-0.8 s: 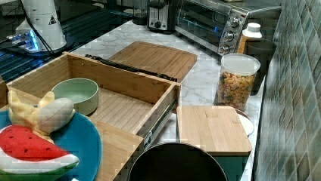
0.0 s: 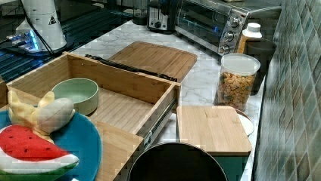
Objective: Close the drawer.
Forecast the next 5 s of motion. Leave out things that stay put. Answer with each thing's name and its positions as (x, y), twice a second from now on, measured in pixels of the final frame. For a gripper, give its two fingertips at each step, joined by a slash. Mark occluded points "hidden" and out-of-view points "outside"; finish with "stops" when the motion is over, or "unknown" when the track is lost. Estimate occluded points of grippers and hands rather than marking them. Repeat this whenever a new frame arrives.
wooden drawer with black handle: (99, 98) (99, 98) (99, 98) (99, 98) (99, 98) (99, 98) (98, 99) (96, 100) (82, 113) (66, 128) (49, 144)
robot gripper: outside outside (162, 30)/(165, 28) (163, 41)/(166, 40) (157, 56)/(160, 55) (151, 68)/(154, 68) (143, 72)/(147, 72) (135, 75)/(139, 76) (123, 86)/(127, 87) (109, 98)/(113, 99) (95, 111)/(99, 111)

